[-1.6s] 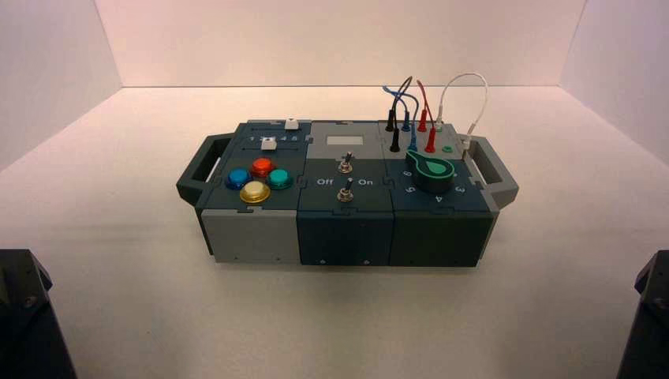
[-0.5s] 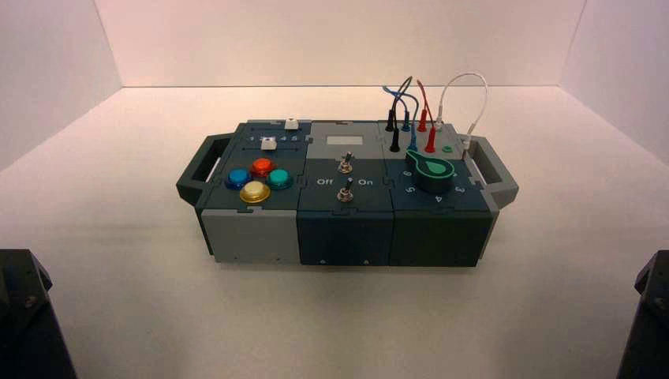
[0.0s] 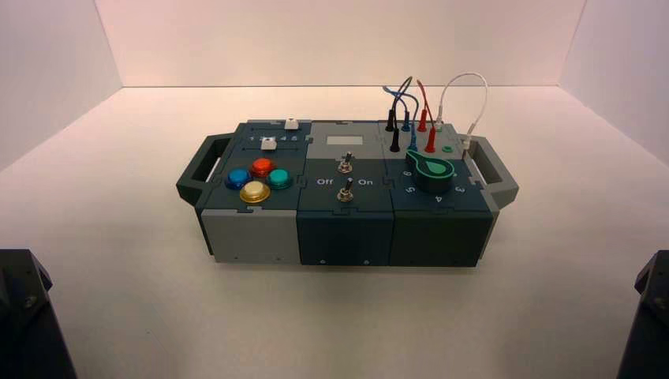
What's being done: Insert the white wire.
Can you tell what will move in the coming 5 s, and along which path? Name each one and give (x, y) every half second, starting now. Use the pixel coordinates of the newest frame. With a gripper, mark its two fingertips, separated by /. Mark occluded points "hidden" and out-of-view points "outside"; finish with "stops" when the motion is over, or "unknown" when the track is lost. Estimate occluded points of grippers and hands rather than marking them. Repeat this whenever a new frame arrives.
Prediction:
robot's left gripper: outside outside outside outside outside (280, 45)/(305, 41) (315, 57)/(341, 55) (317, 55)/(342, 52) (317, 53)/(343, 50) (317, 46)/(343, 42) (317, 42)/(343, 38)
robot's right gripper: outside outside outside outside (539, 19)/(593, 32) (495, 83)/(562, 92) (483, 116)/(549, 123) (463, 121)/(526, 127) (451, 129)/(512, 134) (441, 132)/(500, 136) (446, 136)/(494, 139)

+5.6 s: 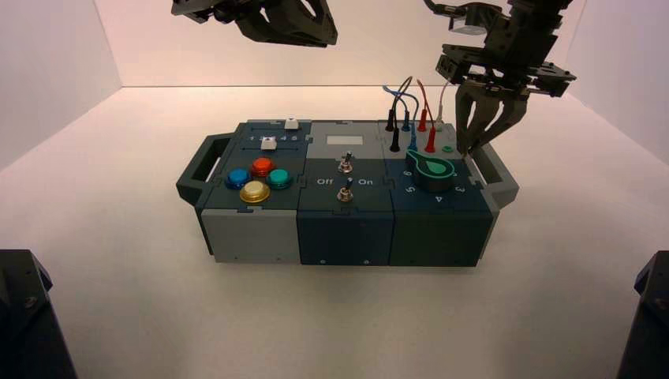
robot's right gripper: (464, 144)/(477, 145) (463, 139)/(475, 140) (460, 122)/(472, 123) (447, 130)/(460, 130) (446, 131)/(459, 131) (447, 133)/(460, 133) (446, 134)/(458, 134) (446, 132)/(458, 132) (447, 133)/(459, 133) (446, 139)/(458, 139) (441, 141)/(453, 141)

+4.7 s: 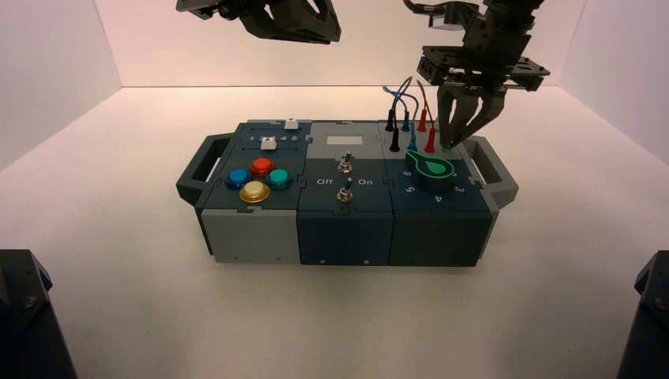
robot's left gripper: (322, 35)/(348, 31) (323, 30)/(350, 26) (323, 29)/(350, 24) (323, 23)/(349, 19) (321, 14)/(348, 8) (319, 13)/(346, 8) (318, 16)/(344, 11) (317, 11)/(344, 5) (315, 10)/(341, 4) stops
robot's right gripper: (445, 139)/(457, 139) (439, 142)/(452, 142) (424, 143)/(459, 142) (426, 143)/(461, 140) (427, 143)/(467, 137) (427, 129)/(469, 123) (431, 134)/(472, 129) (438, 134)/(469, 130) (447, 133)/(458, 132) (445, 134)/(456, 132) (444, 139)/(455, 138)

